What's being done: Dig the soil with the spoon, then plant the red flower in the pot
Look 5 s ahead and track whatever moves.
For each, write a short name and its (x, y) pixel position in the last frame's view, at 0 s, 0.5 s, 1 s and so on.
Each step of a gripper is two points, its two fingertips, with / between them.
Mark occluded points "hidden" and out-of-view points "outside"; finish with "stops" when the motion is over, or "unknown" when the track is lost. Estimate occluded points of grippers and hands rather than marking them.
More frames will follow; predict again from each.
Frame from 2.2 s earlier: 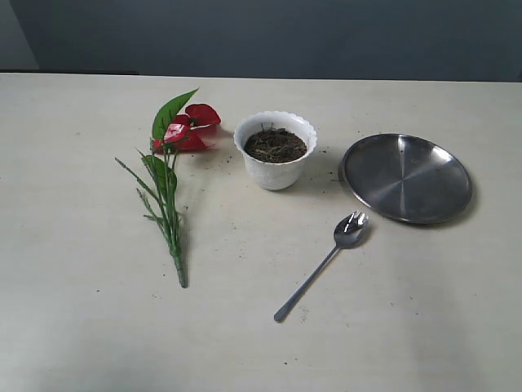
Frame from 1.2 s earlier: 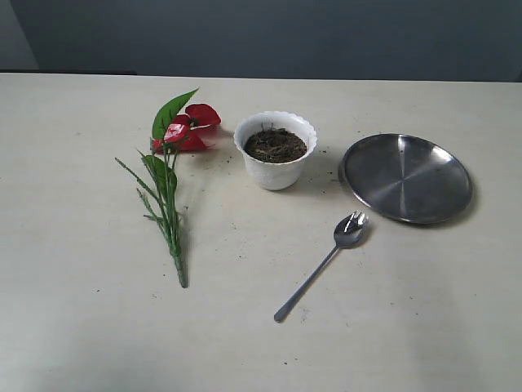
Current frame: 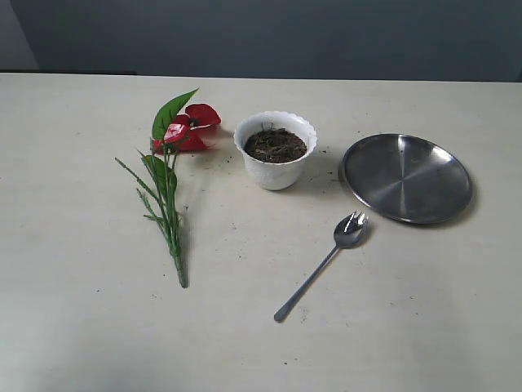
robot's right gripper: outside outside outside outside outside outside (458, 84)/(458, 84) (439, 150)/(439, 150) (435, 125)/(435, 125) (443, 120)/(443, 120) (398, 159)/(399, 159)

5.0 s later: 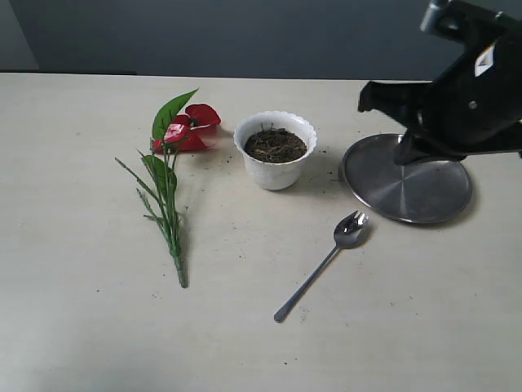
robot's right gripper: (398, 159)/(399, 159) (361, 224)/(361, 224) (335, 220)/(335, 220) (323, 206)/(323, 206) (320, 212)/(320, 212) (326, 234)/(326, 234) (332, 236)/(332, 236) (338, 250)/(339, 252) (325, 254)/(341, 272) (321, 248)/(337, 266) (320, 245)/(335, 263)

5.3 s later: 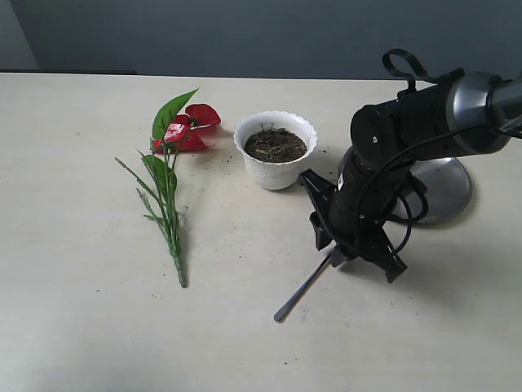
robot's right gripper: (321, 248)/(337, 266) (327, 258)/(344, 276) (320, 250)/(335, 269) (313, 240)/(327, 259) (312, 240)/(326, 258) (316, 248)/(331, 266) (323, 246)/(340, 263) (324, 244)/(341, 261) (325, 244)/(343, 260) (321, 252)/(339, 267) (321, 253)/(339, 268)

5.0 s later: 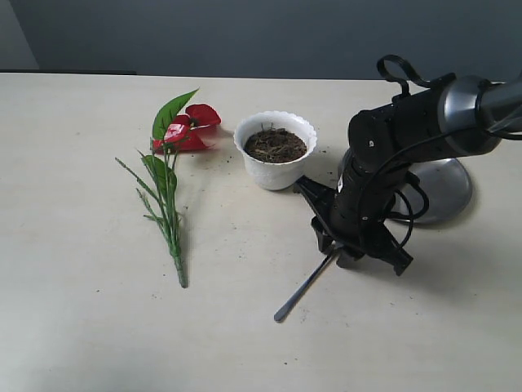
metal spork spoon: (324, 264) (324, 264) (327, 266) (326, 258) (324, 251) (333, 235) (348, 215) (364, 194) (357, 193) (360, 179) (367, 161)
robot's right gripper: (321, 253)/(339, 268) (321, 255)/(339, 270) (327, 265)/(333, 269) (329, 267)/(331, 269) (333, 255)/(336, 257) (341, 216)/(344, 217) (358, 196)/(361, 196) (354, 184)/(357, 183) (357, 188)/(360, 186) (343, 171)/(345, 169) (357, 147)/(358, 144)

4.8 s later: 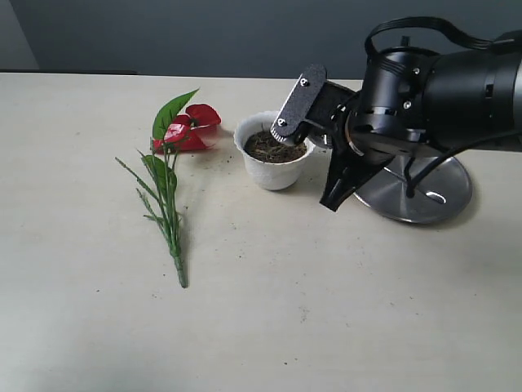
metal spork spoon: (367, 161) hidden hidden hidden hidden (369, 60) (359, 55) (345, 49) (330, 63) (308, 65) (281, 63)
robot's right gripper: (354, 154)/(356, 151) (362, 78)/(362, 74) (350, 53)/(350, 50) (349, 50)/(349, 46) (348, 50)/(347, 47) (353, 65)/(352, 62) (349, 72)/(347, 70) (344, 44)/(341, 43) (326, 72)/(323, 71) (311, 81)/(308, 80) (275, 57)/(272, 57)

